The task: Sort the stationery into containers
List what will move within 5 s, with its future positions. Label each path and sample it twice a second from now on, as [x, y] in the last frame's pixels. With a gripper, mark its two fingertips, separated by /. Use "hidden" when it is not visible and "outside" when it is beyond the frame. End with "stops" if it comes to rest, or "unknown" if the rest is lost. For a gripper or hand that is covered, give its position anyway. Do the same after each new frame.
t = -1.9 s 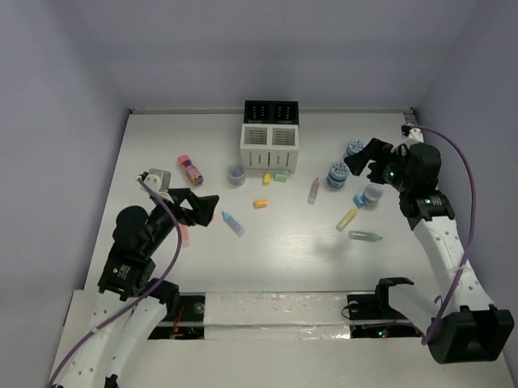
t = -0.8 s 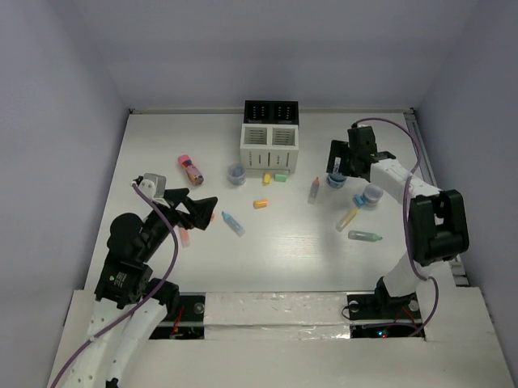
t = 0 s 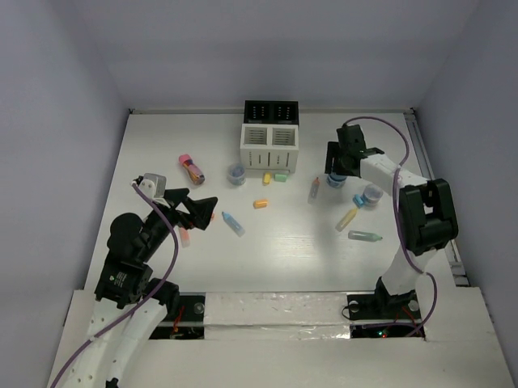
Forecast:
blue jar with patterned lid: [338, 175] [303, 118] [280, 126] [283, 132] [284, 139] [284, 143] stops
blue jar with patterned lid: hidden [354, 152] [354, 152] hidden hidden [354, 152] [354, 152] [354, 152] [354, 152] [342, 124] [300, 125]
robot's left gripper: [189, 188]/[216, 197] [190, 188]/[217, 196] [190, 188]/[217, 196] [190, 188]/[217, 196] [190, 188]/[217, 196] [190, 188]/[217, 196] [190, 189]/[217, 197] [190, 189]/[217, 196] [190, 188]/[217, 196] [186, 188]/[214, 193] [180, 188]/[208, 188]
robot's right gripper: [330, 169]/[348, 171] [299, 112]/[318, 112] [275, 121]/[293, 119] [278, 125]/[296, 122] [278, 131]/[296, 128] [278, 124]/[302, 121] [347, 131]/[373, 136] [344, 149]/[368, 153] [348, 147]/[366, 150] [336, 119]/[355, 121] [280, 117]/[298, 114]

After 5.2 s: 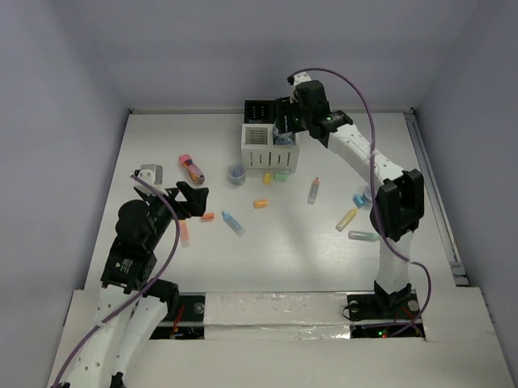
pink-capped pen tube: [191, 170] [191, 170] [191, 170] [191, 170] [191, 170] hidden [190, 169] [189, 168] [195, 170] [222, 170] [235, 173]
robot's left gripper: [179, 188]/[207, 188] [177, 188]/[205, 187] [175, 188]/[204, 186] [176, 189]/[204, 187] [180, 192]/[208, 186] [177, 183]/[201, 170] [180, 177]/[201, 165] [183, 175]/[193, 169] [177, 165]/[188, 158] [214, 179]/[225, 178] [226, 178]/[236, 181]
robot's right gripper: [277, 124]/[295, 120] [278, 128]/[295, 124] [278, 127]/[296, 122] [279, 131]/[297, 126] [273, 125]/[298, 118] [272, 149]/[294, 142] [268, 168]/[287, 159] [266, 169]/[286, 160] [256, 164]/[275, 157] [240, 145]/[255, 139] [233, 150]/[244, 146]

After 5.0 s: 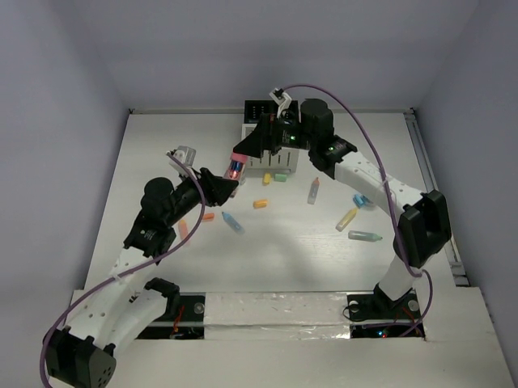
pink-capped pen tube: [235, 173] [238, 171] [238, 165] [249, 132] [285, 87] [292, 96] [290, 107] [286, 116] [282, 119] stops
robot's left gripper: [226, 178]/[236, 181] [229, 177]/[238, 180] [228, 177]/[239, 180] [206, 174]/[231, 184] [196, 188]/[223, 195] [192, 187]/[220, 194] [192, 187]/[219, 194] [190, 187]/[218, 194] [192, 187]/[219, 194] [205, 191]/[230, 191] [223, 179]/[245, 179]
robot's right gripper: [233, 150]/[244, 146] [233, 158]/[240, 155] [234, 156]/[237, 155] [251, 111]/[255, 112] [286, 68]/[296, 70] [290, 83]/[301, 84] [285, 99]/[296, 98] [272, 101]/[291, 97] [304, 126]/[325, 125] [319, 180]/[338, 181] [318, 194]/[335, 193]

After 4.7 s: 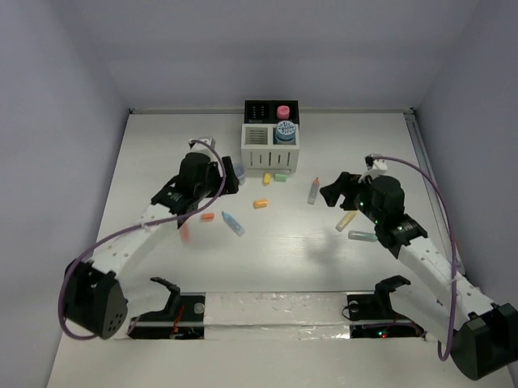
clear tub of paper clips: [236, 174] [236, 174] [236, 174] hidden hidden [256, 137] hidden hidden hidden hidden hidden
robot's left gripper: [214, 183]/[237, 181] [226, 171]/[248, 172] [228, 169]/[246, 171] [222, 174]/[237, 175] [226, 115]/[243, 114] [247, 130]/[263, 130] [245, 128]/[261, 129] [249, 129]/[264, 131] [252, 127]/[278, 131] [323, 145]/[351, 158] [355, 191]/[377, 206]
robot's right gripper: [319, 189]/[338, 189] [317, 193]/[333, 192] [317, 194]/[333, 192] [317, 194]/[333, 192] [317, 194]/[333, 192] [316, 195]/[332, 193] [315, 195]/[331, 193] [314, 196]/[329, 194] [315, 196]/[330, 194] [374, 177]/[393, 171] [383, 177]/[404, 174]

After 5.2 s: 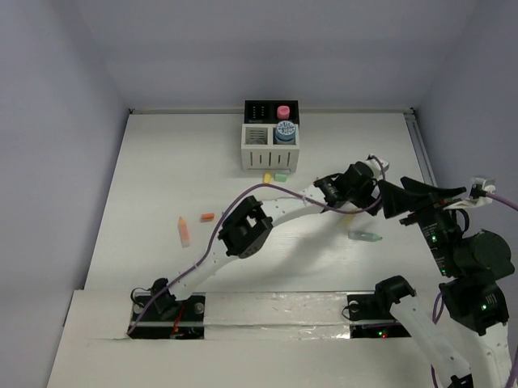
robot's left gripper: [359, 191]/[381, 206] [362, 187]/[385, 202] [363, 188]/[384, 201] [368, 187]/[383, 196] [366, 184]/[382, 195] [369, 183]/[382, 192] [363, 156]/[377, 164] [302, 94]/[319, 97] [241, 115]/[258, 115] [249, 126]/[264, 126] [250, 126]/[265, 126]
robot's right gripper: [378, 178]/[399, 175] [373, 180]/[394, 176] [363, 187]/[383, 180] [360, 188]/[379, 181] [360, 188]/[379, 181] [363, 187]/[382, 180] [370, 183]/[389, 175] [375, 181]/[392, 169] [356, 183]/[373, 175] [349, 185]/[366, 178] [347, 185]/[364, 178]

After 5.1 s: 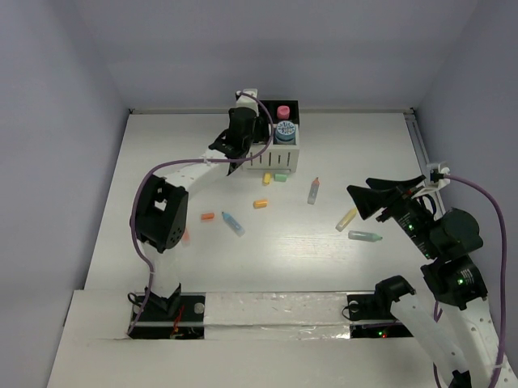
yellow highlighter: [347, 219] [347, 219] [347, 219] [347, 219] [347, 219] [347, 219] [347, 219] [337, 215] [308, 200] [285, 189] [278, 189]
robot's left gripper: [250, 126]/[265, 126] [245, 128]/[270, 128] [247, 127]/[277, 129] [253, 196]/[277, 203] [250, 198]/[272, 208] [253, 203]/[274, 214] [256, 203]/[276, 215] [264, 211]/[283, 222] [281, 217]/[295, 224] [276, 201]/[290, 204] [277, 197]/[284, 198]
robot's right gripper: [347, 185]/[364, 178] [345, 186]/[362, 179] [336, 192]/[344, 191] [333, 205]/[351, 208] [340, 210]/[361, 216] [342, 211]/[358, 216] [342, 211]/[355, 216] [341, 213]/[347, 215] [299, 193]/[304, 194] [277, 181]/[281, 180] [273, 188]/[276, 187]

